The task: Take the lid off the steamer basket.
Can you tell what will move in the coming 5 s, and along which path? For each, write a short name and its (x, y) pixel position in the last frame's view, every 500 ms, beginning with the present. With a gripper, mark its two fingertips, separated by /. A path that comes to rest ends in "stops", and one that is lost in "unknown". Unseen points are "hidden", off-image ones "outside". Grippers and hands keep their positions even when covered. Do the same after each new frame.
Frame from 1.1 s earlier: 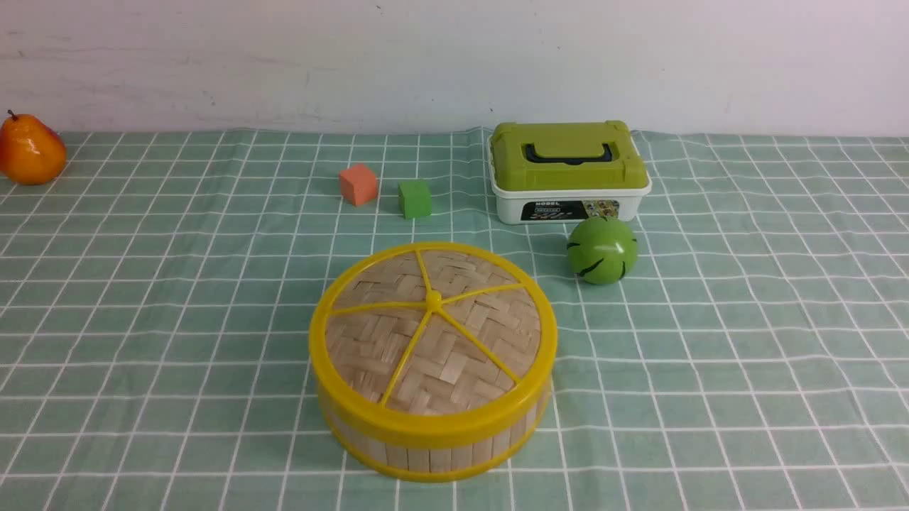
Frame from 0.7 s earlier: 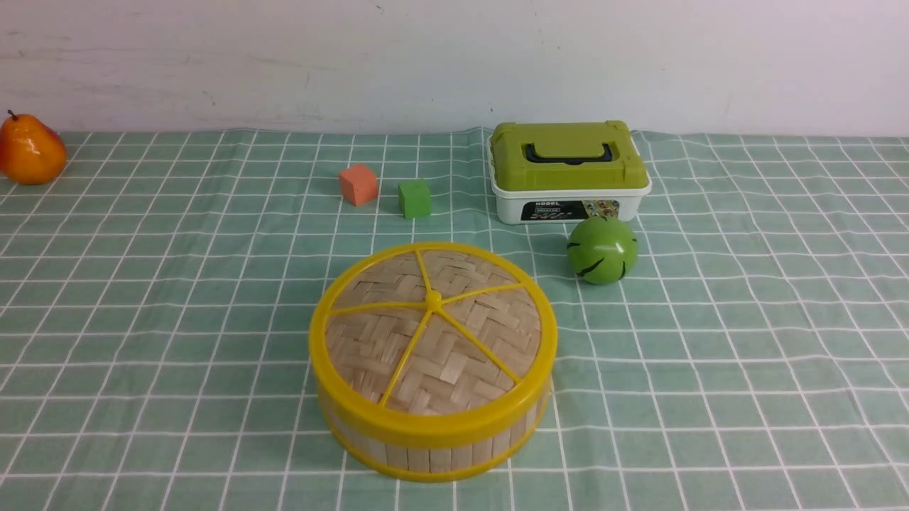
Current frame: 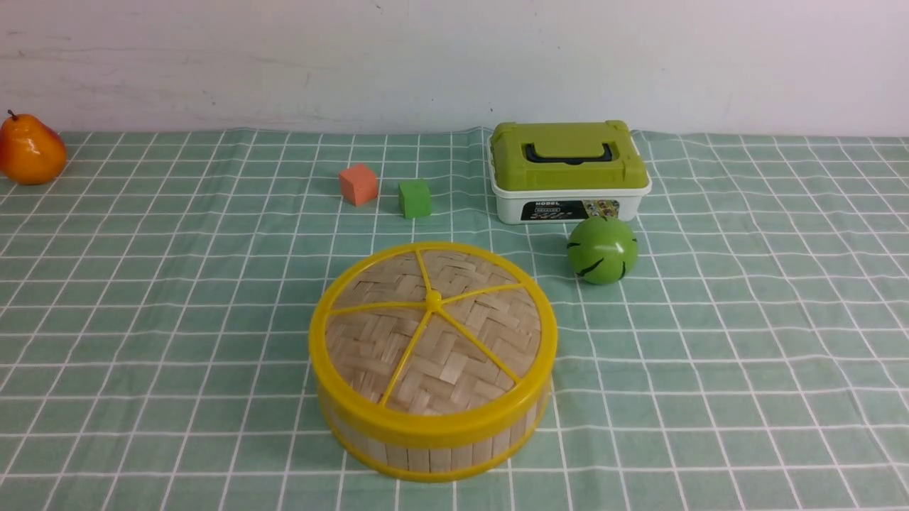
woven steamer lid with yellow rim: (433, 339) (433, 339) (433, 339) (433, 339) (433, 339) (433, 339) (433, 339) (433, 339) (455, 293) (496, 205) (740, 273)
robot's right gripper: outside outside outside outside outside outside (623, 221)/(625, 220) (406, 272)/(432, 256) (390, 309)/(414, 293) (423, 221)/(433, 215) (707, 202)/(719, 198)

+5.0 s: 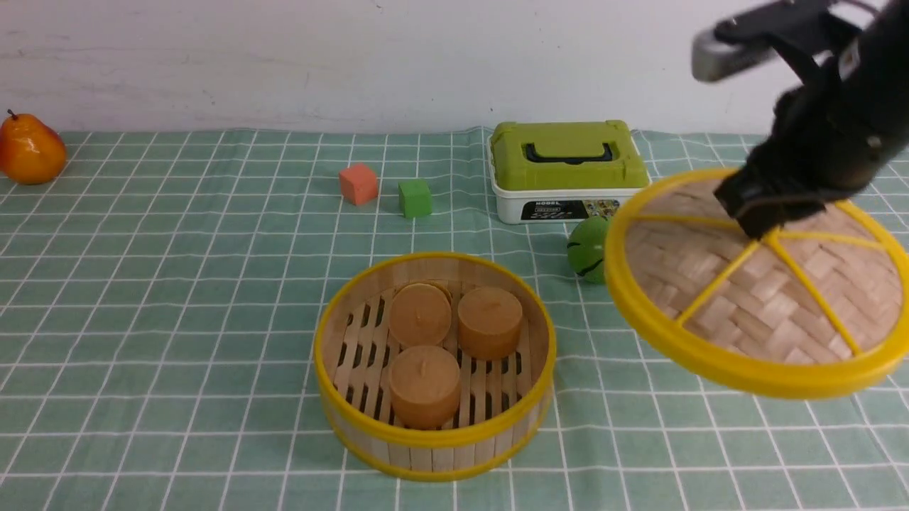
woven steamer lid with yellow rim: (761, 281) (724, 363) (706, 382) stops
robot's right gripper: (713, 211)/(725, 208) (696, 317)/(706, 316) (683, 311)/(716, 309) (873, 213)/(897, 210) outside outside outside outside outside stops

